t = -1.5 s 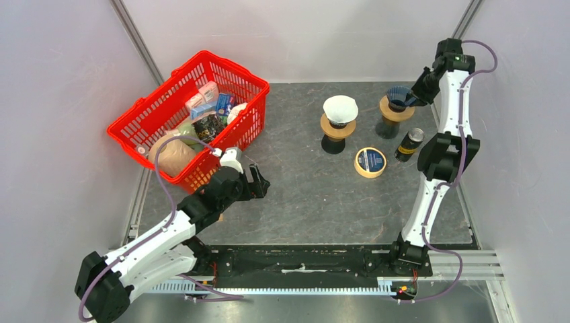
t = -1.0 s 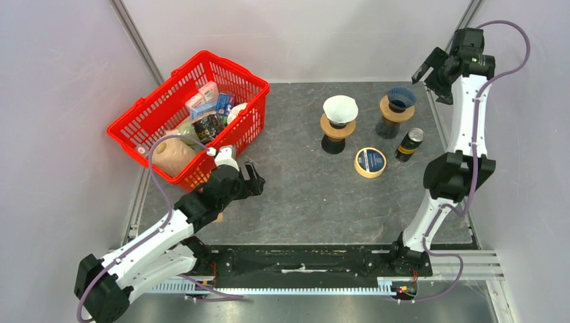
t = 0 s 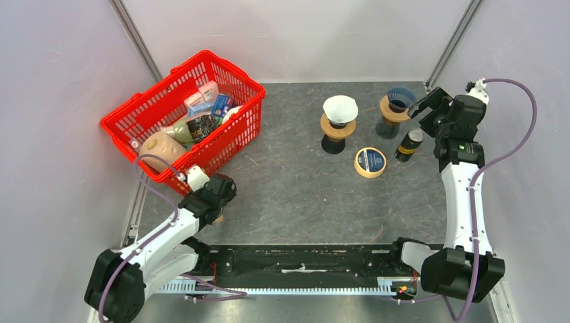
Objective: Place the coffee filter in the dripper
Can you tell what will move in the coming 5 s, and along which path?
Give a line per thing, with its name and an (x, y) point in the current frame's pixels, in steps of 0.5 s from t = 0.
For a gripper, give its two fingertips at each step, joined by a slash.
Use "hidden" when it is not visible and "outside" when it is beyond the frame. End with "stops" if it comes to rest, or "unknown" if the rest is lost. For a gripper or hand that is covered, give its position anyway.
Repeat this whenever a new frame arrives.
brown paper coffee filter: (212, 212) (244, 207) (275, 202) (289, 194) (289, 189) (289, 188) (289, 186) (289, 184) (283, 173) stops
robot's left gripper: (209, 205)/(225, 191) (214, 208)/(231, 194) (272, 198)/(292, 195) (276, 186)/(298, 191) (243, 200)/(266, 198) (238, 200)/(260, 196) (235, 198)/(257, 193) (233, 198)/(256, 193) (250, 190)/(269, 188) (273, 183)/(287, 186) (283, 184)/(288, 187)
robot's right gripper: (413, 106)/(433, 123) (415, 104)/(435, 121) (403, 108)/(424, 122) (328, 150)/(351, 145) (290, 188)/(310, 175) (289, 187)/(305, 175) (291, 186)/(303, 179) (295, 187)/(298, 185) (285, 173)/(286, 173) stops

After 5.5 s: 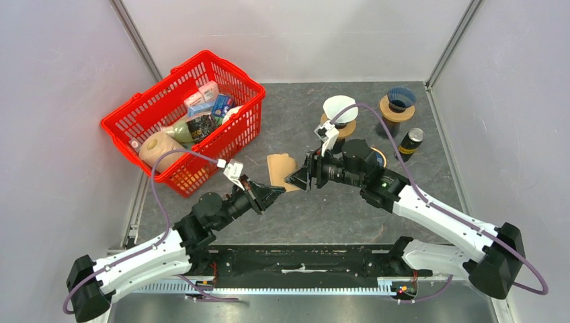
brown paper coffee filter: (283, 171) (308, 182) (317, 193) (313, 190) (313, 190) (313, 191) (313, 192) (313, 195) (312, 200) (310, 197) (313, 178)
robot's left gripper: (284, 188)/(284, 188) (298, 192)/(298, 192) (302, 196)/(302, 196) (298, 191)/(298, 191) (299, 195)/(299, 195) (299, 197)/(299, 197) (299, 198)/(299, 198) (299, 199)/(299, 199) (299, 199)/(299, 199) (306, 189)/(300, 213) (313, 176)/(316, 192)
robot's right gripper: (286, 179)/(297, 171) (319, 178)/(339, 164) (337, 182)/(359, 167) (336, 194)/(355, 174) (328, 189)/(347, 170) (330, 185)/(351, 167) (330, 185)/(350, 167) (327, 197)/(338, 179) (325, 202)/(326, 201) (324, 196)/(324, 196) (327, 183)/(327, 183)

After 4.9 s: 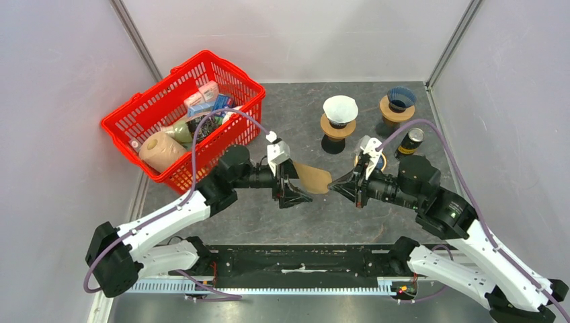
brown paper coffee filter: (313, 178) (314, 181) (314, 179) (309, 178) (307, 184) (307, 185) (307, 185) (306, 185) (305, 185) (305, 187) (305, 193)
robot's left gripper: (309, 177)/(313, 198) (317, 182)/(317, 183) (314, 178)/(314, 178) (308, 177)/(308, 177) (308, 183)/(308, 183) (308, 185)/(308, 185) (307, 182)/(307, 182) (306, 181)/(306, 181) (306, 182)/(306, 182) (305, 184)/(305, 184) (306, 191)/(306, 191)
robot's right gripper: (327, 185)/(327, 185) (329, 175)/(329, 175) (325, 176)/(338, 166) (331, 178)/(351, 163) (328, 173)/(349, 159) (326, 175)/(346, 161) (323, 182)/(342, 166) (322, 183)/(341, 167) (323, 186)/(341, 169) (321, 186)/(340, 169) (319, 185)/(337, 167)

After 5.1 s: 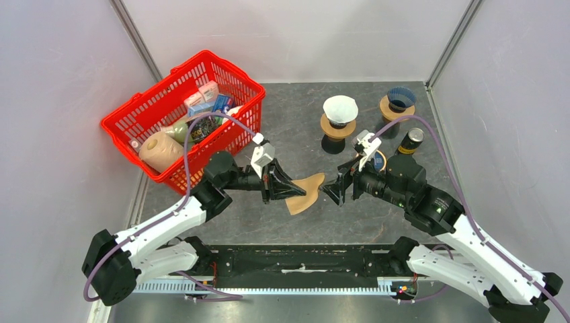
brown paper coffee filter: (305, 194) (305, 194) (306, 195) (305, 198) (305, 199) (305, 199) (309, 189) (316, 174) (318, 170) (316, 174) (313, 171)
robot's left gripper: (306, 192)/(306, 192) (306, 192)/(306, 192) (307, 191)/(307, 191) (308, 195)/(308, 195) (307, 196)/(307, 196) (308, 196)/(308, 196) (308, 176)/(309, 195) (285, 160)/(300, 175) (302, 168)/(317, 185) (303, 164)/(316, 175) (312, 168)/(312, 168)
robot's right gripper: (319, 185)/(336, 168) (319, 188)/(334, 171) (313, 191)/(324, 173) (311, 191)/(317, 177) (312, 190)/(315, 182) (313, 188)/(313, 188) (319, 177)/(319, 177) (327, 168)/(327, 168) (325, 167)/(325, 167) stops

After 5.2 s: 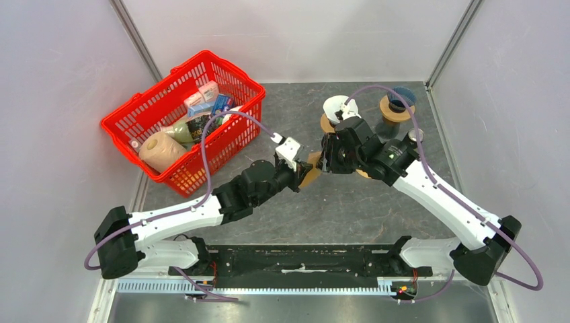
brown paper coffee filter: (312, 170) (313, 166) (312, 163) (311, 164) (312, 166) (314, 165) (317, 163) (321, 162) (339, 147) (380, 104) (402, 83)
robot's left gripper: (312, 165)/(312, 165) (314, 161)/(314, 161) (311, 159)/(311, 159) (311, 159)/(311, 159) (309, 159)/(309, 159) (300, 160)/(300, 160) (299, 161)/(299, 161) (291, 158)/(312, 168) (284, 155)/(302, 169) (267, 143)/(289, 147) (261, 147)/(282, 148)
robot's right gripper: (318, 165)/(328, 165) (314, 158)/(325, 160) (317, 158)/(327, 160) (312, 157)/(321, 159) (315, 157)/(315, 157) (328, 157)/(328, 157) (328, 161)/(328, 161) (332, 160)/(332, 160) (355, 149)/(355, 149) (410, 98)/(410, 98) (417, 91)/(417, 91)

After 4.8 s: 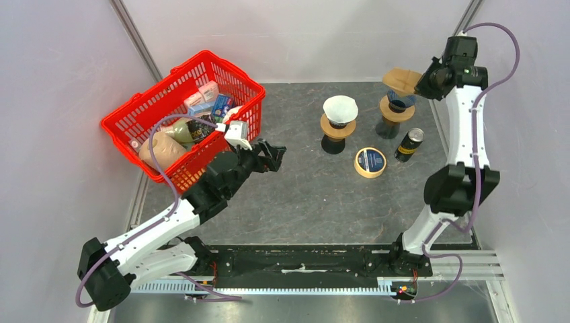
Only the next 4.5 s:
brown paper coffee filter: (403, 81) (400, 86) (398, 90) (401, 91) stops
robot's right gripper: (417, 91)/(417, 91) (417, 93)/(417, 93) (412, 96)/(412, 96) (409, 95)/(416, 97) (411, 93)/(425, 96) (417, 82)/(430, 84) (408, 79)/(416, 81) (403, 90)/(408, 91) (399, 95)/(403, 96) (398, 98)/(401, 98)

